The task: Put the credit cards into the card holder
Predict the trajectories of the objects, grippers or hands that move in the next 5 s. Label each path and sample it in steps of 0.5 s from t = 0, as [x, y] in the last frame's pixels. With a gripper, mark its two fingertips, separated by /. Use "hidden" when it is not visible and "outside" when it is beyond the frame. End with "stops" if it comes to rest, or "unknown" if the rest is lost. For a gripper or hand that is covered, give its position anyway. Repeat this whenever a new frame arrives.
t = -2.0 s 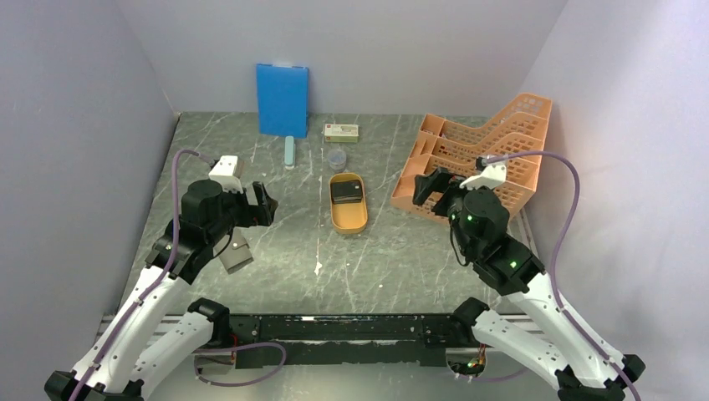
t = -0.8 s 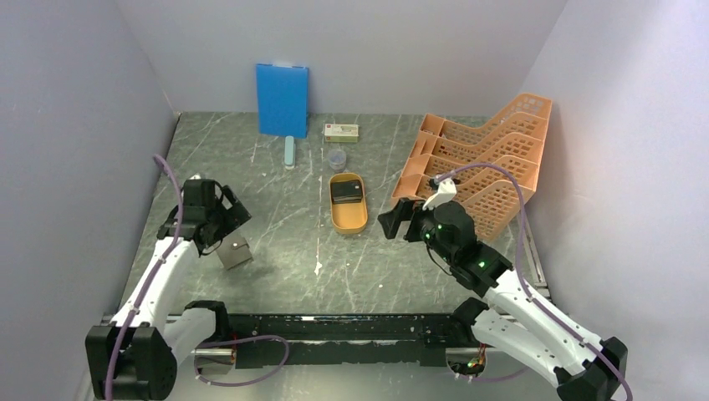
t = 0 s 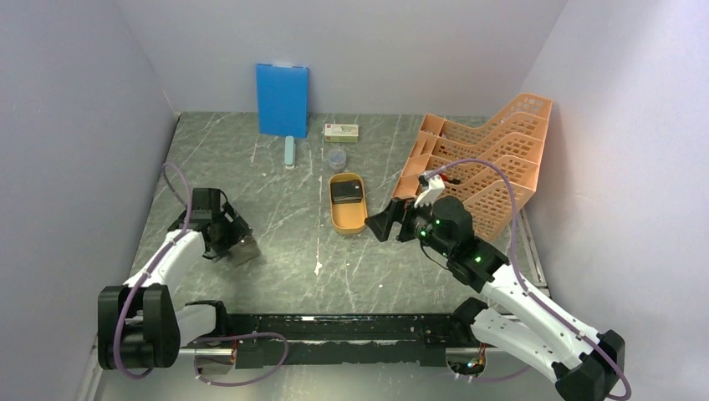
grey card holder: [241, 247] [278, 253] [284, 255] [286, 255] [296, 256] [310, 259] stops
robot's left gripper: [230, 253]/[250, 235] [273, 257]/[290, 247] [256, 246]/[283, 232] [258, 265]/[282, 249] [283, 251]/[300, 241] [293, 271]/[307, 263] [284, 259]/[293, 253] [299, 246]/[299, 246] stops
robot's right gripper: [367, 218]/[392, 214] [372, 226]/[399, 220] [332, 245]/[363, 235] [313, 247]/[343, 238] [329, 250]/[358, 241] [333, 263]/[357, 257] [321, 255]/[332, 252] [315, 253]/[324, 250] stops

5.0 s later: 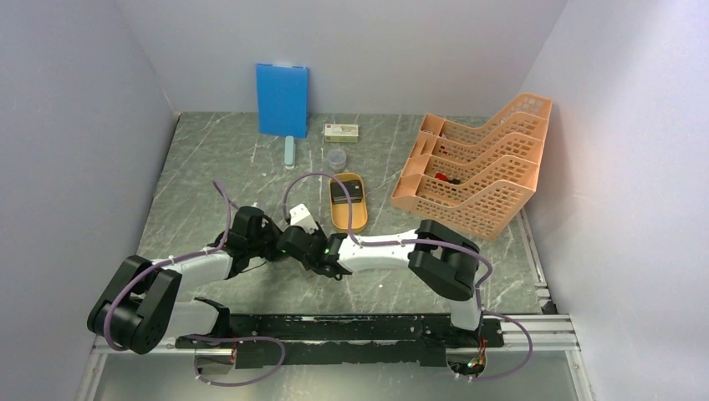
grey card holder: [311, 260] [311, 260] [311, 260] [315, 266] [318, 272] [319, 273] [318, 273] [317, 273] [317, 274] [325, 277] [326, 276]
robot's left gripper: [299, 247]/[299, 247] [299, 247]/[300, 247] [300, 247]/[300, 247] [301, 247]/[301, 247] [297, 257]/[305, 253] [297, 263]/[318, 258] [305, 264]/[326, 259] [308, 261]/[323, 258] [312, 261]/[313, 260] [303, 271]/[306, 271] [302, 265]/[323, 261]
robot's right gripper: [309, 253]/[320, 247] [314, 250]/[316, 249] [316, 250]/[318, 249] [326, 257]/[327, 256] [339, 268]/[340, 267] [336, 269]/[336, 269] [330, 265]/[330, 265] [334, 267]/[334, 266] [339, 268]/[339, 268] stops

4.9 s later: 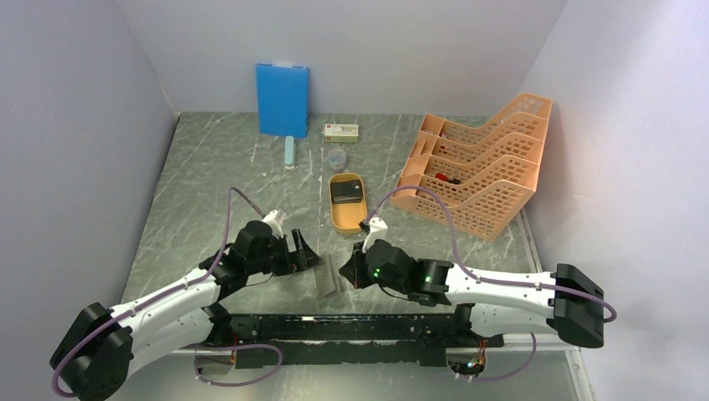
robot's left gripper: [302, 266]/[322, 261] [305, 262]/[324, 259] [312, 261]/[315, 260] [311, 260]/[311, 260] [308, 263]/[308, 263] [306, 264]/[306, 264] [306, 265]/[306, 265] [305, 265]/[305, 265] [300, 277]/[300, 277] [301, 275]/[301, 275] [301, 269]/[311, 267]
robot's right gripper: [341, 269]/[341, 269] [337, 268]/[337, 268] [337, 268]/[337, 268] [344, 270]/[344, 270] [351, 276]/[360, 275] [329, 271]/[352, 266] [307, 287]/[333, 278] [306, 285]/[322, 279] [321, 283]/[327, 281] [332, 275]/[332, 275] [349, 272]/[349, 272]

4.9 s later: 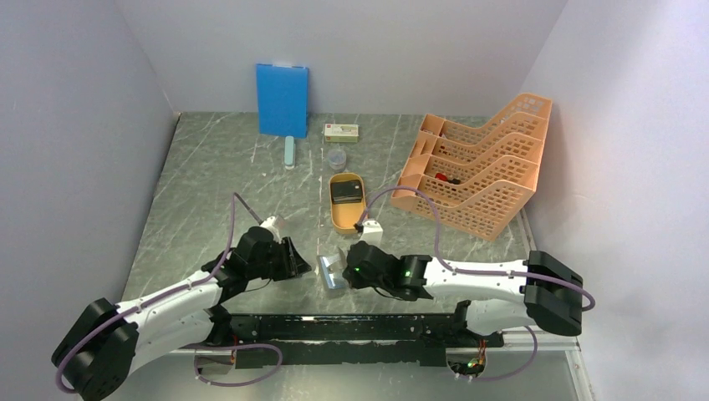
grey card holder: [335, 271] [340, 271] [344, 273] [346, 275] [350, 274] stops
robot's left gripper: [301, 270]/[310, 268] [306, 264]/[322, 260] [317, 262]/[332, 258] [342, 262]/[347, 261] [342, 268]/[342, 268] [346, 268]/[346, 268] [348, 268]/[348, 268] [347, 268]/[348, 268] [335, 265]/[346, 264] [328, 265]/[338, 265] [321, 263]/[332, 262]
robot's right gripper: [346, 273]/[346, 273] [359, 273]/[359, 273] [357, 274]/[358, 274] [358, 276]/[358, 276] [371, 275]/[372, 276] [378, 270]/[394, 271] [339, 278]/[345, 276] [360, 267]/[366, 266] stops

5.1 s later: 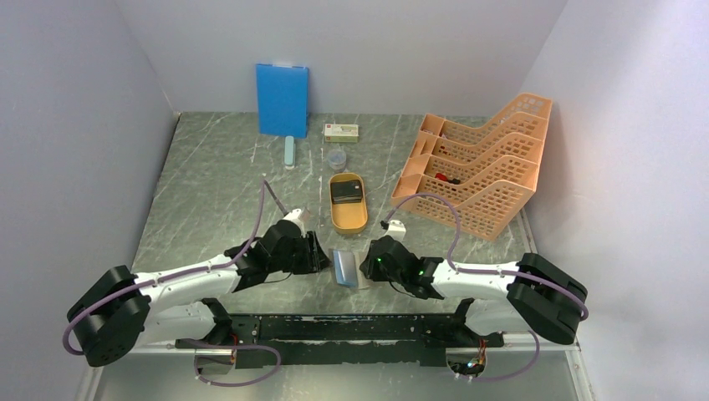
robot's left gripper: [320, 264]/[331, 263] [322, 267]/[328, 267] [328, 270]/[331, 270] [333, 264]/[333, 264] [328, 266]/[328, 266] [326, 271]/[326, 270] [321, 278]/[321, 278] [321, 279]/[321, 279] [312, 271]/[329, 270] [325, 257]/[342, 257] [338, 263]/[347, 263]
robot's right gripper: [362, 267]/[367, 267] [362, 267]/[367, 267] [361, 267]/[366, 267] [353, 275]/[364, 275] [341, 271]/[355, 271] [343, 273]/[356, 274] [352, 268]/[359, 270] stops

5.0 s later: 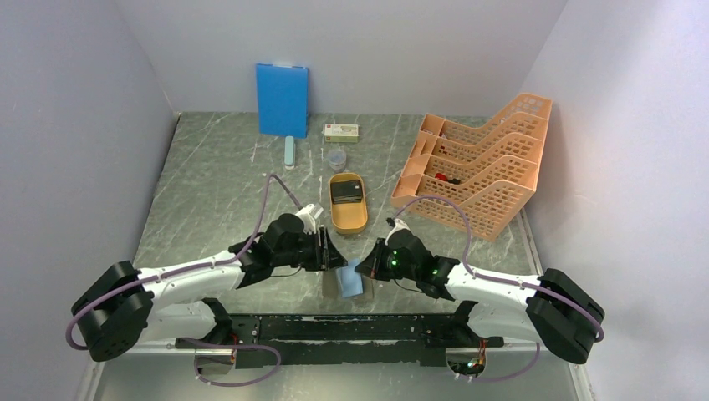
robot's left gripper: [338, 263]/[347, 263] [351, 265]/[357, 266] [335, 282]/[347, 282] [336, 278]/[353, 279] [340, 281]/[349, 282] [345, 283]/[345, 283] [347, 282]/[347, 282] [348, 281]/[348, 281] [349, 281]/[349, 281] [348, 281]/[349, 281] [341, 279]/[353, 280]
robot's right gripper: [357, 268]/[357, 268] [357, 268]/[357, 268] [356, 269]/[356, 269] [354, 269]/[354, 269] [353, 270]/[353, 270] [353, 270]/[356, 271] [357, 274]/[365, 277] [364, 276]/[366, 276] stops

